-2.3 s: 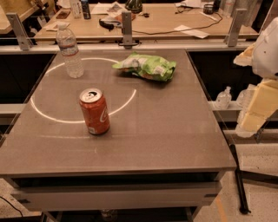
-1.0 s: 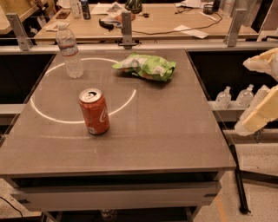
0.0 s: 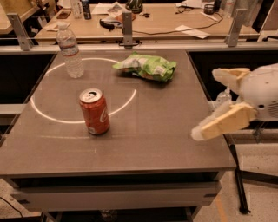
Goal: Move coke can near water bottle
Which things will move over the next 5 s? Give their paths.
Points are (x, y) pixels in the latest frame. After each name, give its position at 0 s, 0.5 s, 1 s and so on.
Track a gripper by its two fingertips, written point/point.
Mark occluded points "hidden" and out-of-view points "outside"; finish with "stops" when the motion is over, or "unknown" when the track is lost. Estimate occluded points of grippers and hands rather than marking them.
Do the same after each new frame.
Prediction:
robot gripper: (194, 135)/(214, 73) (191, 138)/(211, 76) (181, 145)/(201, 84) (166, 145)/(185, 86) (150, 145)/(169, 88) (135, 143)/(153, 88) (131, 141)/(149, 87) (121, 140)/(139, 86) (111, 137)/(129, 85) (101, 134)/(118, 83) (88, 127)/(99, 84)

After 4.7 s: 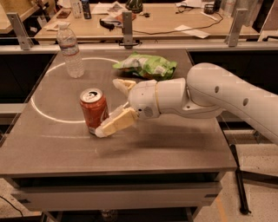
red coke can: (95, 111) (93, 112) (89, 115) (88, 105) (87, 94) (85, 86) (83, 83) (84, 78) (87, 75) (92, 73) (93, 72)
robot gripper: (98, 133)/(114, 82) (85, 125)/(96, 86) (76, 119)/(84, 91) (74, 106)/(84, 81) (72, 94)/(84, 71) (70, 84)/(84, 63) (68, 81)/(82, 60) (69, 75)/(84, 56) (72, 72)/(87, 54) (77, 69)/(91, 53) (78, 68)/(92, 53)

